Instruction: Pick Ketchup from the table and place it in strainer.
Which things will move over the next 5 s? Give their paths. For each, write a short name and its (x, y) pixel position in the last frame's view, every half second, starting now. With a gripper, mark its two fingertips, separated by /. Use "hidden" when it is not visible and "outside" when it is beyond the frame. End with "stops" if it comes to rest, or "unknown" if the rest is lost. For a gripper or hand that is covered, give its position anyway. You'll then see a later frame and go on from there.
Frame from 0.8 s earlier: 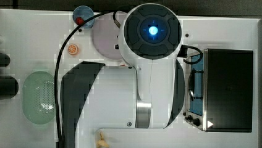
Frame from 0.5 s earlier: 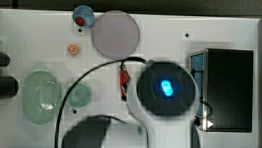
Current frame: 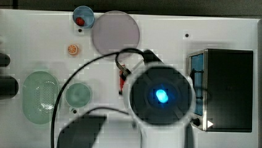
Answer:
red ketchup bottle: (126, 82) hidden hidden hidden hidden hidden hidden hidden (52, 81) (39, 92) (46, 92)
robot gripper: (133, 91)/(161, 86) (127, 88)/(153, 83) (122, 85)/(144, 81) (116, 83)/(136, 79) (116, 83)/(133, 79) (117, 82)/(130, 80) (114, 82)/(125, 80) (78, 83)/(90, 82) (46, 86)/(58, 87) (33, 99)/(44, 100) (40, 98)/(51, 99)

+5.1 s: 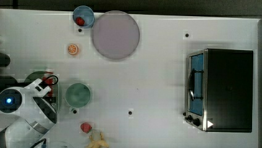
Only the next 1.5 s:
red ketchup bottle: (48, 92) (47, 96) hidden (47, 97)
robot gripper: (42, 98)/(54, 99) (36, 97)/(57, 97) (43, 93)/(72, 90) (100, 80)/(132, 79)

